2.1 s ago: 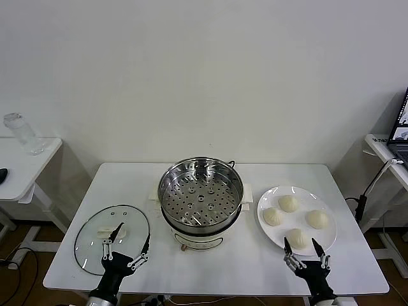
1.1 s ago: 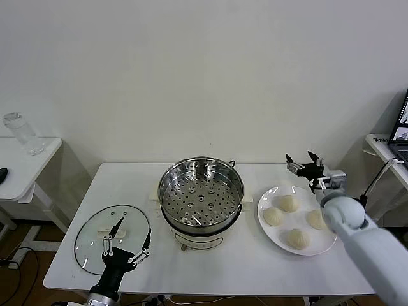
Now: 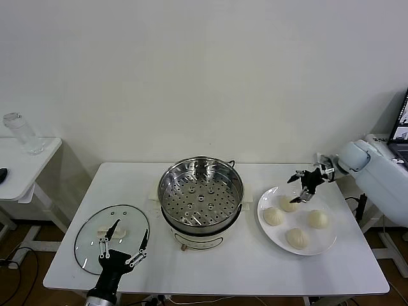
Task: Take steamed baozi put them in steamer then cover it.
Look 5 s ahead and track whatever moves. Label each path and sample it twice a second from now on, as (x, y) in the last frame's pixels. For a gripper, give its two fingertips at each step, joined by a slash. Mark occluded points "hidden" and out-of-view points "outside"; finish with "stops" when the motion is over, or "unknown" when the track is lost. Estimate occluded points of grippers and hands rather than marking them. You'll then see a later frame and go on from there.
white baozi: (289, 203) (289, 203) (289, 203) (288, 203) (275, 176) (233, 163) (206, 171) (199, 179) stops
robot's left gripper: (117, 221)/(147, 231) (116, 222)/(146, 232) (116, 223)/(145, 232) (113, 222)/(143, 231) (113, 219)/(144, 228) (111, 218)/(142, 227) (108, 218)/(139, 227) (103, 219)/(135, 227) (102, 217)/(134, 226) (107, 217)/(139, 227) (107, 218)/(139, 227)
robot's right gripper: (295, 189)/(299, 209) (294, 192)/(299, 211) (290, 194)/(296, 213) (290, 193)/(296, 210) (264, 159)/(275, 175) (214, 159)/(232, 169) (197, 172)/(216, 176) (193, 179)/(213, 182) (196, 170)/(219, 177) (255, 159)/(270, 178) (281, 191)/(290, 211)

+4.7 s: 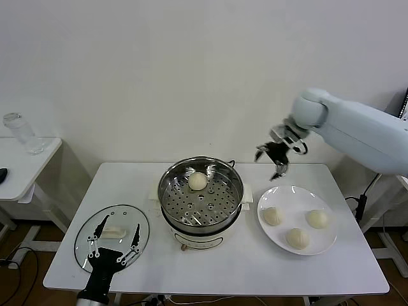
white baozi: (273, 216) (273, 216) (273, 216) (272, 204) (271, 192) (252, 181) (217, 181) (196, 193) (179, 203) stops
robot's left gripper: (106, 218)/(139, 226) (107, 217)/(139, 226) (104, 216)/(136, 225) (101, 216)/(134, 224) (101, 211)/(134, 219) (102, 206)/(135, 214) (103, 202)/(136, 210) (101, 201)/(134, 208) (97, 201)/(131, 208) (100, 200)/(134, 207) (102, 200)/(136, 208)
robot's right gripper: (272, 173)/(284, 193) (280, 197)/(289, 218) (274, 205)/(282, 226) (272, 208)/(279, 225) (274, 192)/(281, 208) (242, 163)/(253, 180) (200, 182)/(209, 198) (181, 192)/(189, 207) (177, 191)/(188, 211) (213, 170)/(226, 191) (284, 183)/(297, 205)

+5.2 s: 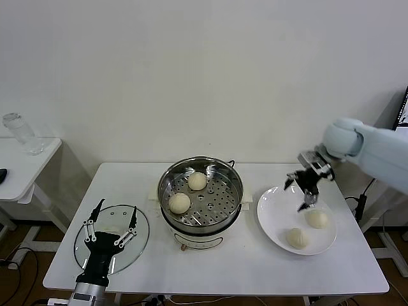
white baozi: (298, 238) (298, 238) (298, 238) (297, 238) (287, 220) (258, 193) (217, 189) (211, 210) (207, 215) stops
robot's right gripper: (295, 200)/(308, 222) (301, 222)/(314, 244) (298, 228)/(311, 250) (297, 231)/(306, 248) (287, 210)/(297, 226) (240, 168)/(258, 180) (209, 191)/(229, 195) (204, 211)/(224, 209) (198, 212)/(223, 209) (217, 166)/(240, 178) (293, 165)/(304, 186)

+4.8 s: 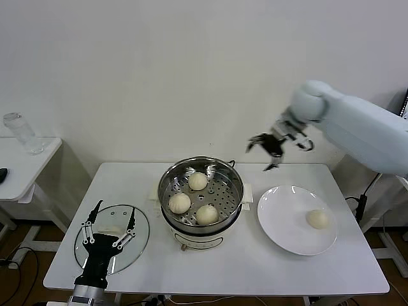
white baozi: (317, 219) (317, 219) (317, 219) (317, 219) (313, 212) (286, 187) (240, 174) (222, 181) (222, 189) (224, 193) (224, 193)
robot's left gripper: (100, 202)/(134, 209) (98, 202)/(132, 209) (96, 203)/(131, 210) (96, 203)/(130, 210) (94, 201)/(128, 207) (97, 199)/(131, 206) (98, 198)/(132, 205) (95, 198)/(130, 204) (92, 197)/(127, 203) (86, 195)/(121, 201) (82, 193)/(117, 201)
robot's right gripper: (268, 154)/(282, 174) (310, 186)/(319, 208) (317, 205)/(325, 226) (319, 210)/(327, 231) (317, 210)/(324, 225) (285, 176)/(292, 192) (234, 163)/(243, 178) (221, 175)/(231, 189) (223, 183)/(235, 198) (215, 180)/(227, 199) (198, 131)/(197, 157)

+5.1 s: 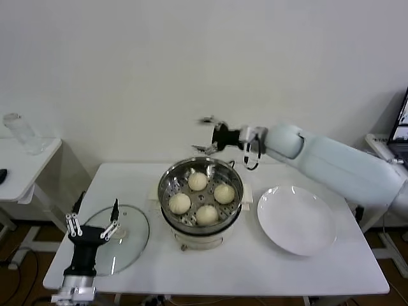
glass lid with white handle: (112, 240) (112, 240) (112, 240) (112, 240) (112, 240) (112, 240) (112, 240) (110, 240) (93, 224) (95, 188) (137, 170)
robot's left gripper: (82, 193)/(116, 201) (83, 199)/(110, 209) (89, 222)/(104, 236) (100, 232)/(108, 246) (103, 224)/(110, 237) (104, 218)/(111, 231) (106, 215)/(111, 226) (108, 220)/(110, 223) (94, 212)/(95, 214) (70, 163)/(73, 165) (125, 145)/(128, 147)
robot's right gripper: (203, 117)/(196, 143) (270, 108)/(245, 119) (313, 147)/(287, 149) (319, 168)/(292, 167) (320, 175)/(293, 174) (321, 175)/(294, 174) (321, 173)/(294, 172) (322, 171)/(295, 170) (321, 171)/(294, 170) (322, 171)/(295, 170) (323, 176)/(296, 175)

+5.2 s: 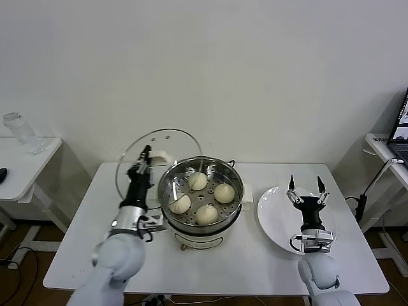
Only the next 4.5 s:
glass lid with white handle: (159, 169) (184, 178) (194, 183) (201, 187) (201, 189) stops
robot's left gripper: (146, 146)/(148, 148) (176, 153)/(177, 156) (191, 161)/(191, 163) (199, 162)/(200, 165) (201, 166)/(201, 168) (199, 167)/(200, 169) (200, 168)/(200, 171) (197, 165)/(197, 176) (192, 168)/(196, 187) (164, 150)/(184, 168)

